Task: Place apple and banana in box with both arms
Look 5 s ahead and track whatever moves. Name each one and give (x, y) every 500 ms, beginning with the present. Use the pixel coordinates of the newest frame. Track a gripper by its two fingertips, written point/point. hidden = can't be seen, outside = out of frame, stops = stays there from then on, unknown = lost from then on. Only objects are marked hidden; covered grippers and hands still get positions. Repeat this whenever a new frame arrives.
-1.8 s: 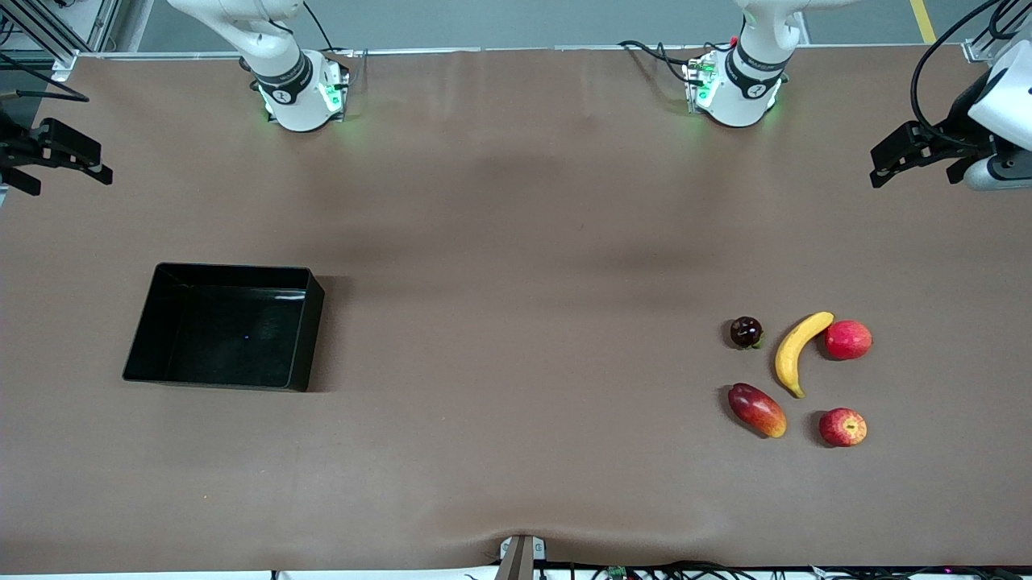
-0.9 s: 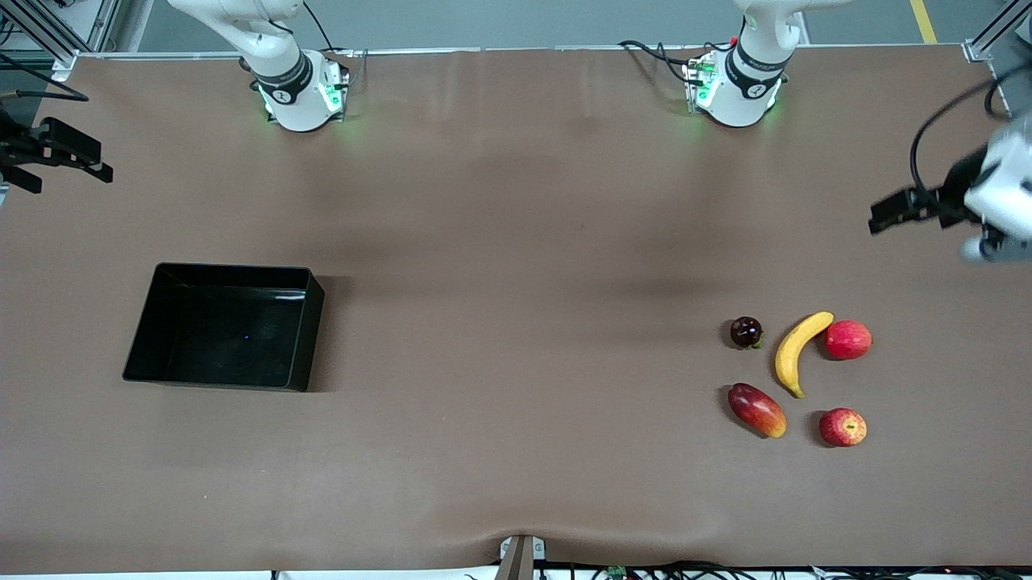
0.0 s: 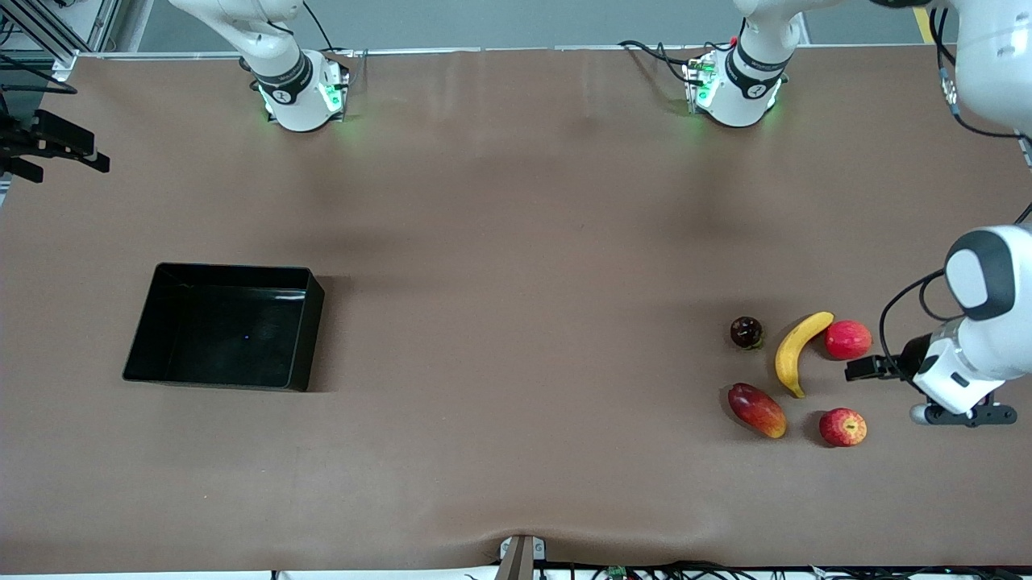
black box: (224, 327) (224, 327) (224, 327) (224, 327) (224, 327) (226, 327) (265, 316) (305, 306) (361, 298) (466, 300) (519, 305)
red-yellow apple: (842, 427) (842, 427) (842, 427) (842, 427) (840, 416) (829, 385) (798, 353) (766, 320) (750, 294) (781, 287) (790, 279)
robot's left gripper: (850, 376)/(900, 375) (842, 410)/(891, 412) (831, 426)/(878, 429) (828, 427)/(864, 430) (822, 429)/(856, 432) (810, 382)/(848, 385) (725, 345)/(763, 343) (681, 314)/(718, 310) (739, 292)/(778, 284) (762, 290)/(800, 280) (772, 282)/(810, 272)
robot's right gripper: (45, 176)/(107, 166) (27, 208)/(85, 202) (37, 272)/(85, 274) (69, 318)/(112, 316) (104, 324)/(145, 323) (135, 320)/(147, 320) (140, 306)/(142, 307) (180, 301)/(182, 301) (280, 301)/(282, 301) (386, 291)/(388, 291) (437, 293)/(440, 293)

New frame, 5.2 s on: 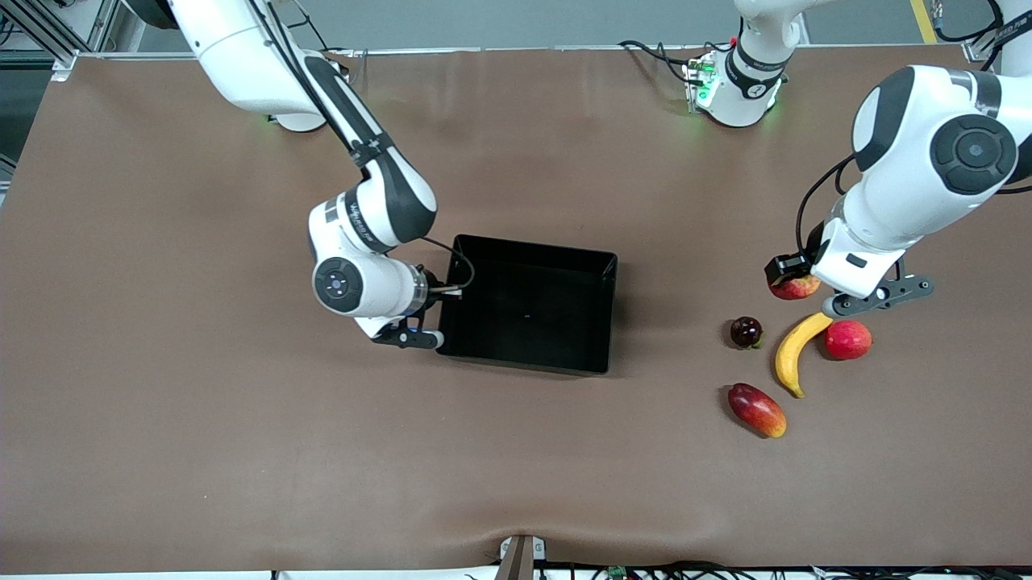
red-yellow apple: (795, 280) (780, 275) (703, 269) hidden hidden hidden hidden hidden hidden (556, 280) (556, 280)
robot's left gripper: (775, 282)/(813, 273) (762, 279)/(798, 270) (681, 271)/(716, 262) (589, 268)/(623, 263) (562, 277)/(594, 274) (557, 290)/(587, 288) (544, 283)/(574, 282) (539, 282)/(578, 279) (553, 292)/(598, 287) (634, 311)/(686, 311) (730, 317)/(782, 330)
robot's right gripper: (447, 291)/(449, 291) (430, 290)/(452, 291) (323, 293)/(374, 299) (197, 299)/(250, 315) (67, 279)/(127, 289) (64, 229)/(124, 237) (44, 234)/(108, 233) (35, 234)/(101, 232) stops

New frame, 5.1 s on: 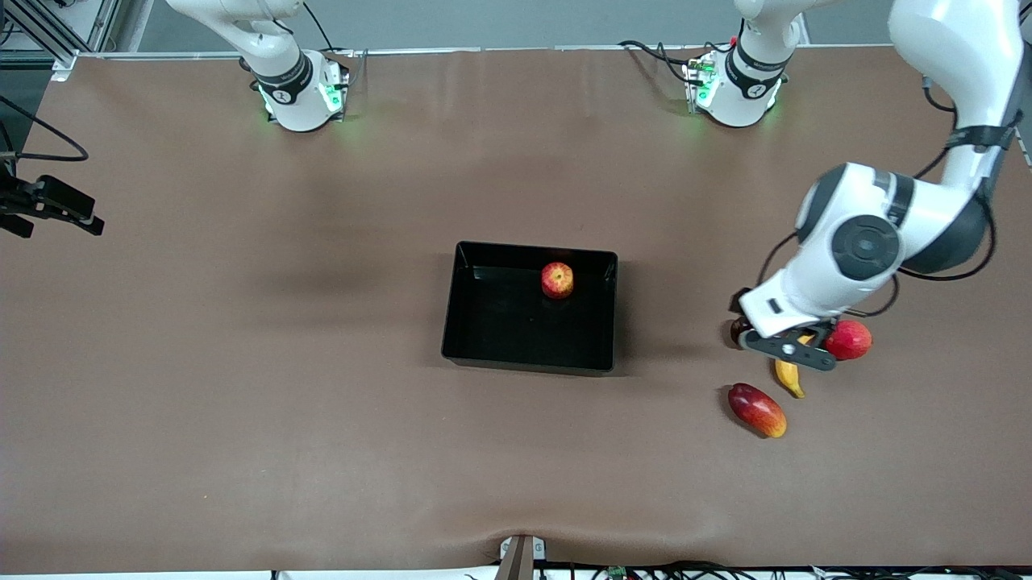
yellow banana: (797, 350) (797, 350) (795, 350) (793, 350) (789, 350) (790, 348) (747, 341) (660, 325) (573, 310) (527, 301) (510, 306)
robot's left gripper: (744, 318)/(796, 333) (787, 328)/(832, 353) (778, 338)/(817, 364) (782, 340)/(799, 351) (777, 341)/(792, 349) (779, 336)/(795, 345) (732, 326)/(750, 334) (644, 308)/(663, 314) (555, 294)/(573, 298) (501, 290)/(519, 293) (491, 302)/(507, 306)

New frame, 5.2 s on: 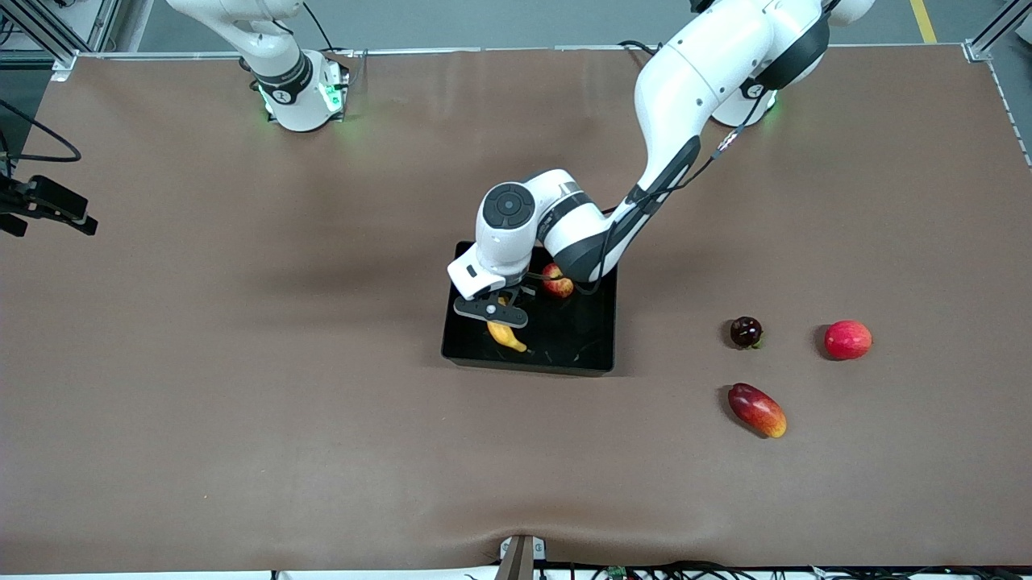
robot's left gripper: (489, 303)/(505, 306) (494, 304)/(509, 307) (491, 305)/(513, 309) (495, 313)/(542, 318) (619, 320)/(678, 313) (740, 317)/(804, 300) (823, 270)/(895, 263) (830, 199)/(901, 195) (842, 166)/(914, 165) (868, 168)/(940, 170) (865, 197)/(934, 193)

